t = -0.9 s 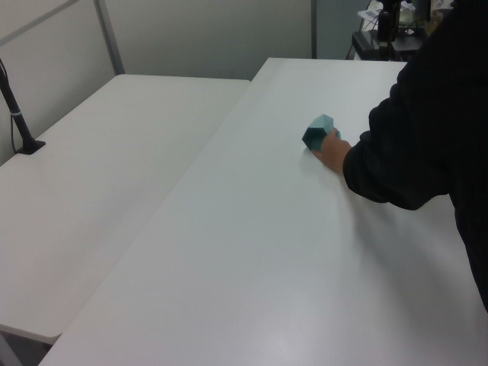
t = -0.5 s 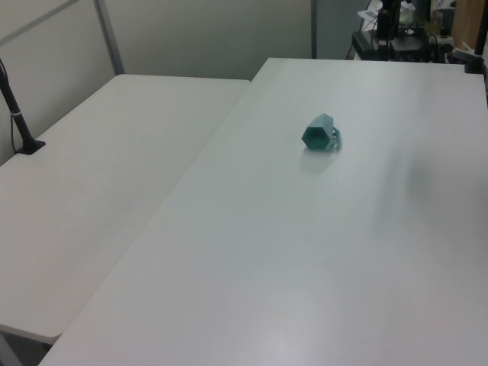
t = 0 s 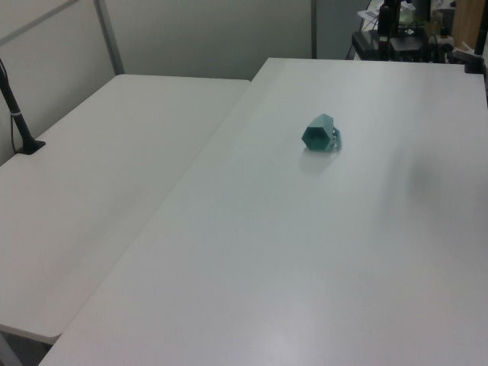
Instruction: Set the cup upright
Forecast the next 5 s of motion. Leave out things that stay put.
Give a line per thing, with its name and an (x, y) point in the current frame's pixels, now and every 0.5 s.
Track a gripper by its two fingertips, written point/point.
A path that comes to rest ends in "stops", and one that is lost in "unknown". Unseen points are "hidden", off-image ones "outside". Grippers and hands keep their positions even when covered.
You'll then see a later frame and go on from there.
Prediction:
teal hexagonal cup: (321, 133) (321, 133) (321, 133) (321, 133) (321, 133) (321, 133) (321, 133) (320, 132) (316, 116) (329, 105) (347, 118)
gripper: (390, 35)/(383, 48) (375, 44)/(366, 63) (339, 71)/(328, 102) (319, 110)/(316, 142) (319, 112)/(317, 143) (319, 112)/(317, 142) (319, 116)/(318, 135) (317, 119)/(316, 123) (315, 108)/(314, 111) (329, 85)/(328, 88) (364, 105)/(362, 107)

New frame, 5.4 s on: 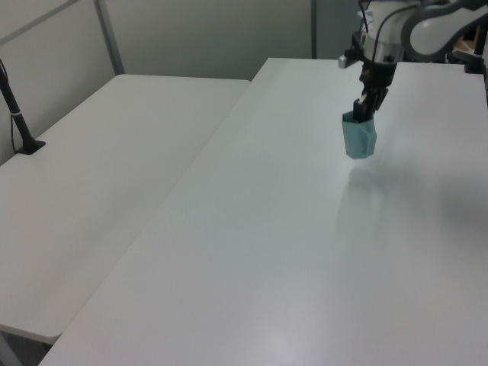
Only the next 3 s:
teal hexagonal cup: (359, 135) (354, 146) (353, 148) (354, 150) stops
gripper: (365, 126)/(363, 127) (361, 136)/(359, 138) (359, 139)/(357, 140) (360, 142)/(358, 143) (367, 133)/(353, 142) (359, 92)/(340, 102) (379, 52)/(367, 63)

